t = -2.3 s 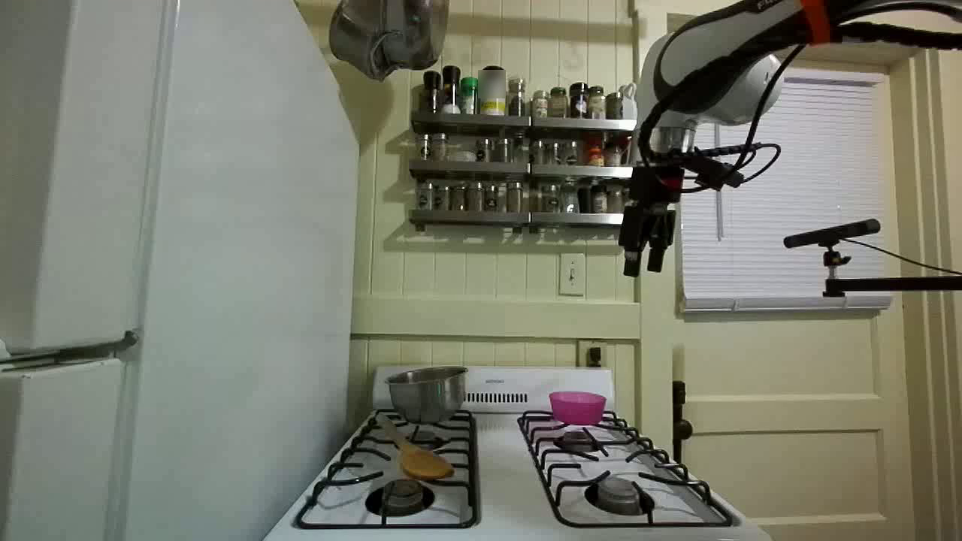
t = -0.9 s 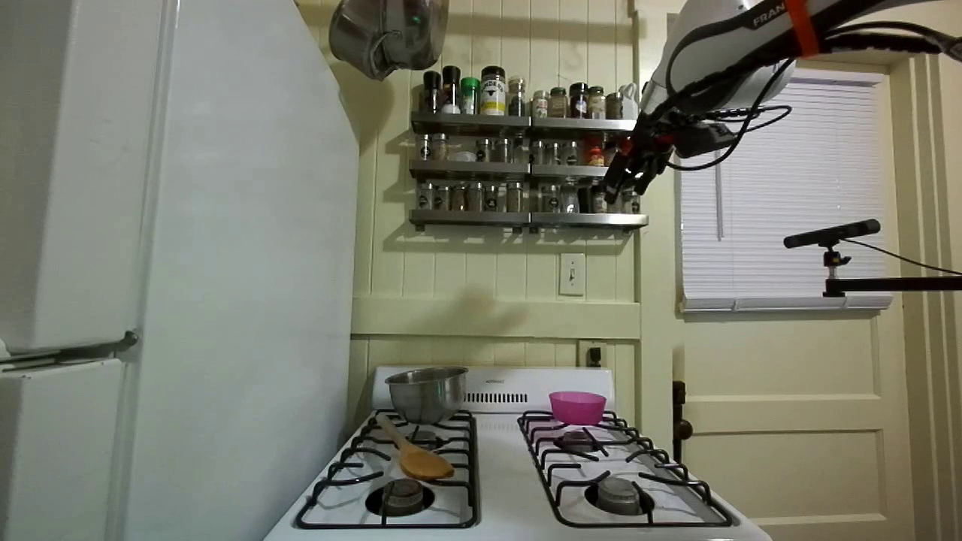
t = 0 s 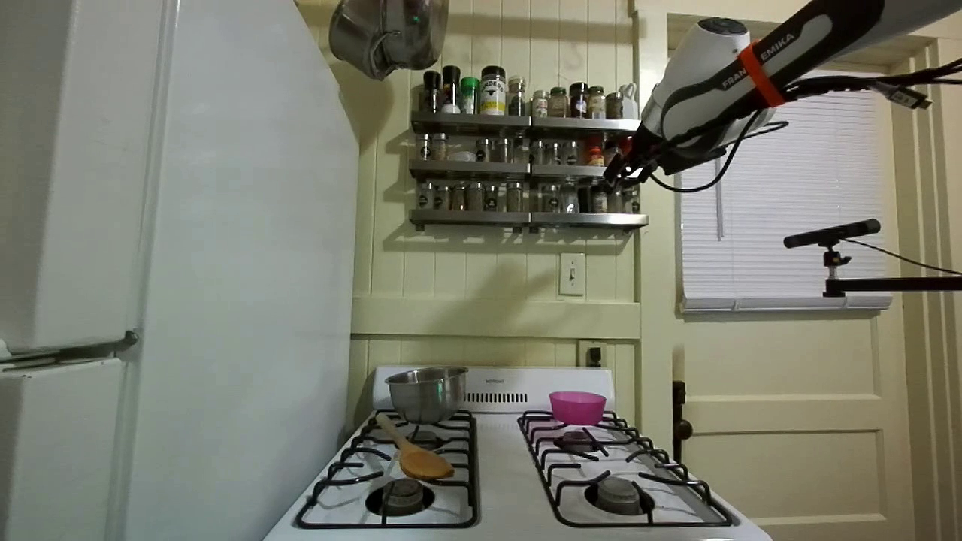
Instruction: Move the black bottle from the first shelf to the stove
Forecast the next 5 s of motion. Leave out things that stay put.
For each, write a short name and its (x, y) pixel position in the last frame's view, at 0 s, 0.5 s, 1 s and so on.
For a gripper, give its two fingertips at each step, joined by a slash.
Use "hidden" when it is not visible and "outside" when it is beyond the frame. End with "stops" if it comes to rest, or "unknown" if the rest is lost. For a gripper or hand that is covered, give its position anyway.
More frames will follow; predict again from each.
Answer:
gripper: (639, 181)/(609, 192) (628, 177)/(596, 180) (622, 180)/(591, 179) (614, 193)/(584, 191) (614, 193)/(584, 191) (612, 194)/(583, 192) (599, 199)/(583, 197) (588, 201)/(571, 199) stops

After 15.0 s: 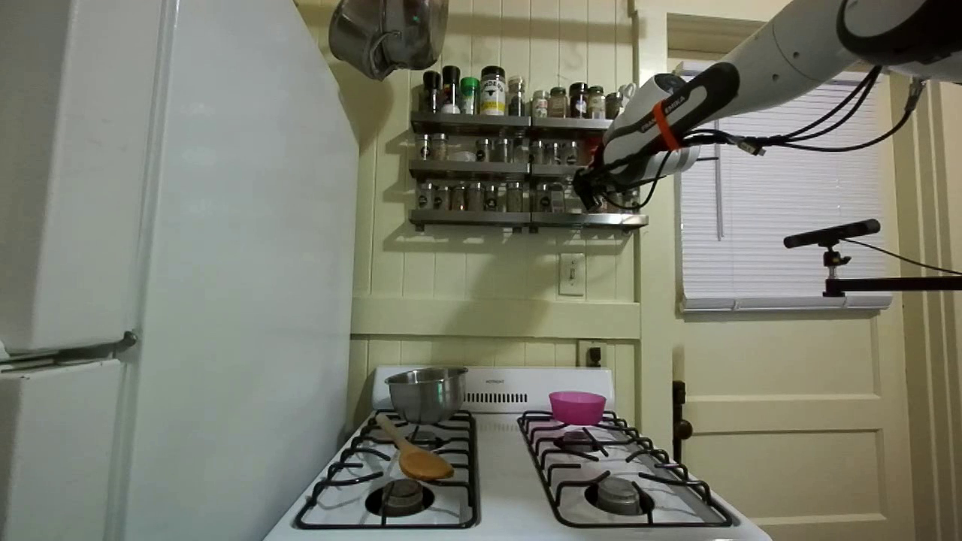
black bottle: (586, 192) (590, 191) (587, 184) (574, 164) (558, 171) (546, 224) (543, 270) (538, 288) (523, 297) (504, 293) (518, 316)
gripper: (589, 188)/(578, 193) (591, 189)/(580, 193) (592, 187)/(580, 188) (575, 160)/(564, 153) (570, 159)/(560, 150) (543, 230)/(531, 223) (545, 278)/(533, 275) (544, 280)/(533, 278) (517, 287)/(505, 290) (509, 286)/(494, 288) (533, 326)/(517, 327)

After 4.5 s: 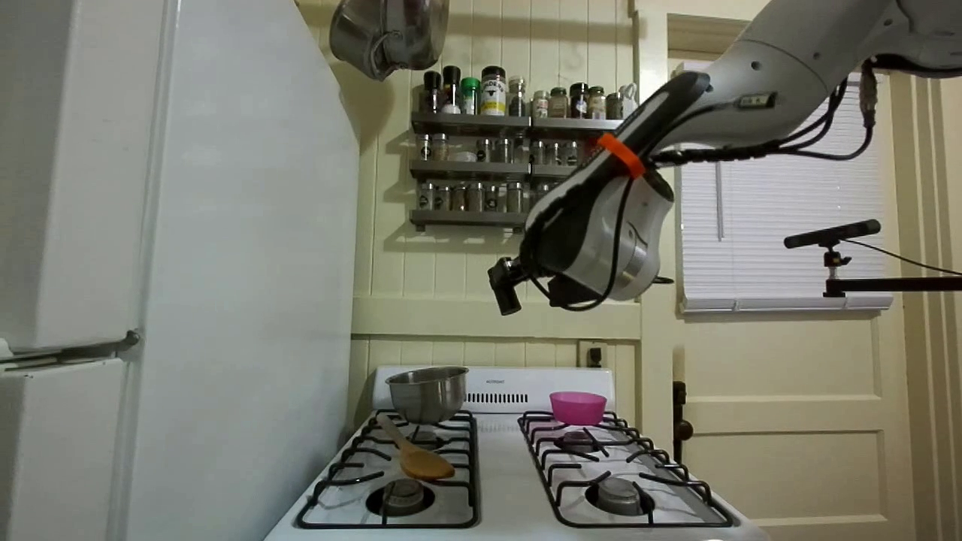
black bottle: (504, 292) (517, 315) (528, 339) (521, 364) (515, 376) (508, 392) (513, 412) (508, 411) (504, 410) (500, 413) (501, 419)
gripper: (507, 283)/(492, 285) (533, 326)/(517, 327) (533, 329)/(517, 331) (530, 362)/(514, 366) (516, 362)/(500, 366) (513, 384)/(496, 387) (517, 404)/(501, 407) (511, 395)/(495, 399) (506, 402)/(490, 406) stops

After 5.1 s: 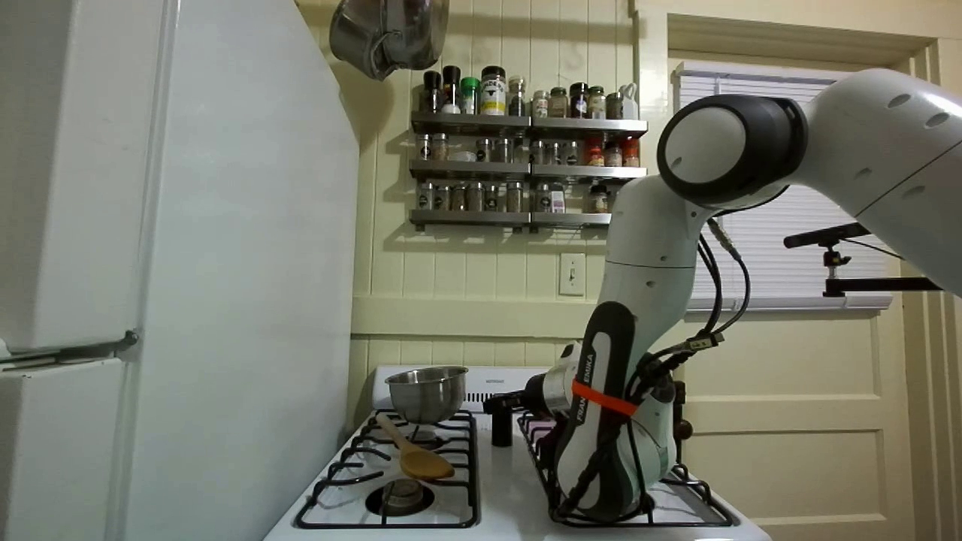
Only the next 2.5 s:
gripper: (510, 404)/(483, 409) (520, 410)/(486, 415) (541, 407)/(503, 406) (549, 391)/(510, 389) (594, 374)/(556, 374) (600, 251)/(561, 247)

